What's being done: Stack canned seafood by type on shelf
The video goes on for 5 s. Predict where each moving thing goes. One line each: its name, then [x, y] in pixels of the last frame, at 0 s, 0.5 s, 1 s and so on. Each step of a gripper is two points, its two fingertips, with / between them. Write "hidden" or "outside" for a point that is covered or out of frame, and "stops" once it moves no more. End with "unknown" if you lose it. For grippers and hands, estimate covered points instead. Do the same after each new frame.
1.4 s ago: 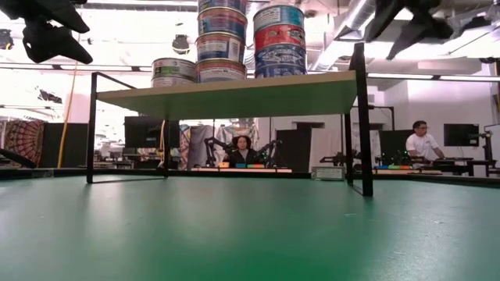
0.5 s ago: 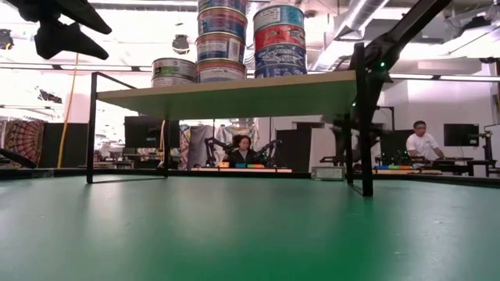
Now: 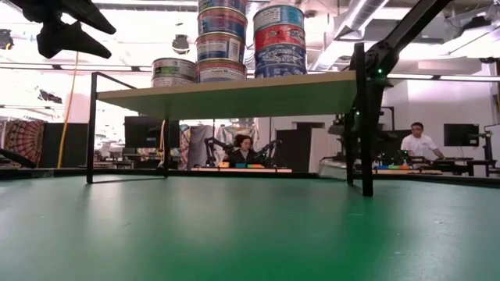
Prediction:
green tuna can: [335, 170] [351, 172] [367, 175] [376, 176] [378, 176] [381, 176] [387, 176] [402, 178] [403, 178] [406, 179] [408, 179]
robot's left gripper: [113, 54]/[116, 33] [109, 55]/[111, 34] [106, 56]/[107, 34] [108, 53]/[109, 30] [109, 54]/[111, 32] [110, 54]/[112, 32] [110, 54]/[112, 32] [111, 53]/[113, 33] [116, 39]/[116, 19] [113, 50]/[100, 27] [102, 43]/[83, 15]
robot's right gripper: [352, 170]/[368, 170] [374, 138]/[389, 139] [380, 154]/[396, 155] [390, 164]/[399, 166] [384, 166]/[391, 167] [397, 170]/[402, 171] [402, 170]/[402, 170] [414, 169]/[414, 169] [416, 153]/[416, 153] [411, 163]/[420, 166] [394, 146]/[403, 151]

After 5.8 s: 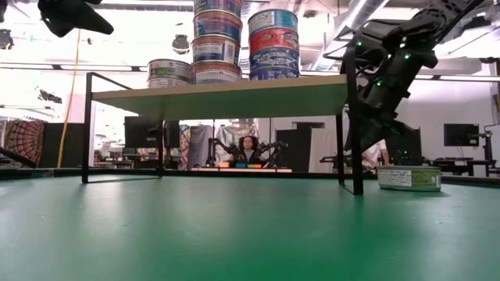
green tuna can: [409, 179] [409, 179] [409, 179] [409, 179] [409, 179] [409, 179] [409, 179] [409, 179] [406, 179] [370, 179] [321, 180]
wooden shelf with black frame: [223, 112] [222, 115] [222, 116] [222, 116] [221, 116] [224, 117] [230, 120] stops
stack of green and white cans: [170, 78] [170, 79] [170, 79] [170, 79] [170, 79] [174, 80] [180, 83] stops
stack of pink and blue cans: [217, 40] [218, 43] [218, 43] [218, 43] [217, 43] [222, 44] [230, 45] stops
stack of teal, red and blue cans: [274, 50] [273, 55] [273, 55] [273, 55] [272, 56] [275, 60] [280, 67] stops
robot's left gripper: [112, 29]/[102, 3] [116, 27]/[108, 2] [120, 26]/[116, 4] [118, 25]/[113, 1] [116, 25]/[110, 2] [117, 25]/[111, 2] [119, 25]/[115, 2] [117, 26]/outside [105, 8]/outside outside [140, 46]/outside
robot's right gripper: [346, 151]/[354, 155] [347, 150]/[354, 153] [359, 146]/[365, 148] [350, 117]/[354, 121] [333, 103]/[337, 107] [327, 108]/[331, 111] [321, 116]/[325, 119] [380, 128]/[385, 130] [411, 161]/[416, 162] [410, 173]/[415, 175] [371, 112]/[375, 119]

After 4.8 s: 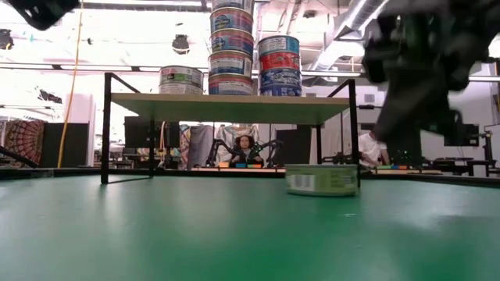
green tuna can: [322, 180] [319, 180] [320, 180] [320, 182] [295, 172] [264, 158] [249, 168] [247, 172] [263, 178] [267, 180] [271, 180]
robot's left gripper: outside [223, 129]/[241, 98] [281, 172]/[300, 159] [280, 180]/[280, 179] [262, 192]/[262, 192] [224, 206]/[225, 206] [214, 148]/[215, 147] [239, 134]/[254, 136] [262, 163]/[275, 161] [282, 114]/[296, 98] [219, 162]/[233, 161]
robot's right gripper: [377, 139]/[380, 145] [374, 126]/[379, 131] [425, 117]/[429, 122] [434, 112]/[436, 117] [403, 91]/[404, 114] [372, 88]/[377, 113] [363, 92]/[366, 113] [389, 75]/[393, 103] [399, 72]/[403, 100] [423, 70]/[419, 102] [418, 64]/[415, 98]

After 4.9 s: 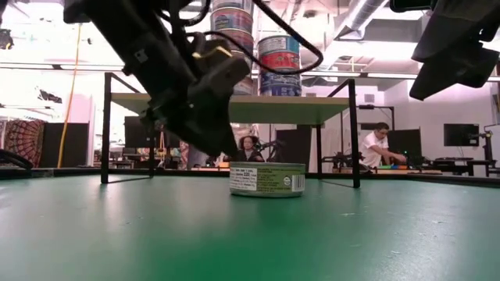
green tuna can: [267, 180] [287, 180] [278, 176] [269, 173] [261, 173] [270, 178] [295, 179] [295, 179] [292, 178] [303, 174] [335, 165]
robot's left gripper: [220, 155]/[234, 154] [235, 184]/[241, 180] [223, 196]/[223, 196] [206, 197]/[206, 197] [220, 144]/[228, 137] [232, 166]/[248, 159] [257, 145]/[260, 120] [261, 45]/[267, 18] outside outside [262, 95]/[278, 62]
robot's right gripper: [419, 64]/[415, 98] [422, 61]/[418, 96] [416, 63]/[413, 97] [393, 72]/[394, 101] [360, 75]/[363, 101] [359, 72]/[363, 100] [365, 80]/[373, 107] [331, 131]/[347, 149] [312, 142]/[324, 152] [356, 184]/[360, 186] [353, 182]/[359, 184]

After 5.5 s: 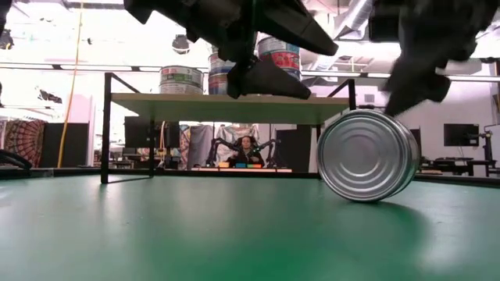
green tuna can: [367, 156] [366, 156] [360, 156] [355, 104] [314, 21] [290, 12] [282, 17] [283, 18] [284, 20] [283, 20] [279, 29]
robot's left gripper: [309, 95]/[332, 54] [290, 109]/[311, 69] [262, 118]/[285, 87] [265, 91]/[283, 51] outside outside outside outside outside outside outside
robot's right gripper: [389, 101]/[389, 121] [382, 96]/[376, 117] [367, 161]/[365, 162] [373, 150]/[369, 152] [329, 13]/[326, 11] [303, 12]/[301, 2] [294, 24]/[288, 14] [295, 31]/[289, 19] [298, 38]/[290, 25] [292, 36]/[287, 25] [293, 40]/[291, 36]

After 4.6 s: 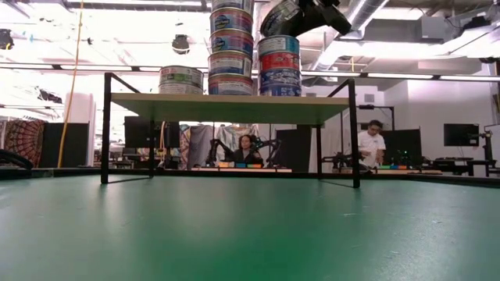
green tuna can: [282, 20] [278, 31] stops
silver-bottomed seafood can: hidden hidden hidden hidden hidden hidden [491, 155] [451, 157] [432, 157] [442, 157] [449, 157]
robot's left gripper: outside outside outside outside outside [228, 3]/outside [231, 5]/outside [227, 6]/outside [232, 20]/outside stops
robot's right gripper: [292, 36]/[288, 27] [291, 43]/[290, 39] outside outside outside/[498, 107] outside [449, 195]/[438, 197] [405, 84]/[400, 89] [421, 71]/[406, 106] [432, 118]/[426, 131] [454, 144]/[435, 148]

